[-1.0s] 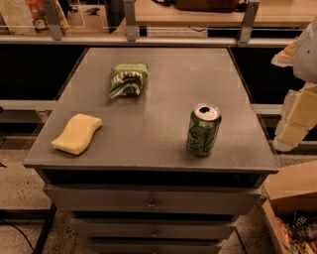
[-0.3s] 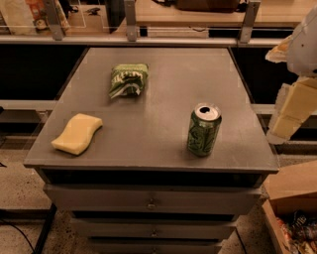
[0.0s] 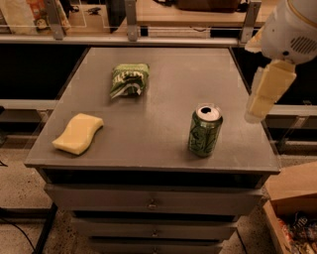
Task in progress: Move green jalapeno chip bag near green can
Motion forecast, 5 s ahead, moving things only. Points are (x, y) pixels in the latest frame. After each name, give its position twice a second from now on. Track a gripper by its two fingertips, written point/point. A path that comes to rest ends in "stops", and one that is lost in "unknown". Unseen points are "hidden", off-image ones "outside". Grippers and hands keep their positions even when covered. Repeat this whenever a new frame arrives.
robot gripper: (251, 120)/(246, 48) (211, 94)/(214, 31) (187, 84)/(193, 26) (174, 84)/(181, 27) (166, 89)/(174, 32) (158, 93)/(168, 36) (153, 94)/(162, 39) (143, 96)/(154, 42) (134, 99)/(146, 46) (130, 100)/(140, 52) (128, 98)/(137, 62)

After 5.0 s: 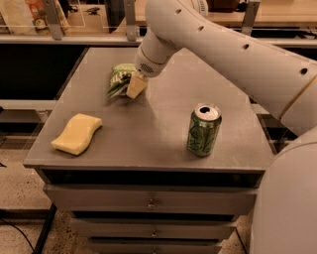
green jalapeno chip bag: (127, 80) (125, 80) (131, 77) (140, 73) (150, 68) (159, 69) (168, 70) (171, 74) (173, 77) (174, 103) (174, 103)
robot gripper: (128, 98)/(137, 62) (130, 89)/(134, 73) (138, 82)/(140, 73) (148, 77)/(150, 68) (159, 71)/(160, 63) (170, 73)/(172, 64) (182, 73)/(184, 64) (186, 76)/(187, 67) (190, 79)/(191, 69) (190, 97)/(193, 58) (196, 108)/(196, 43)

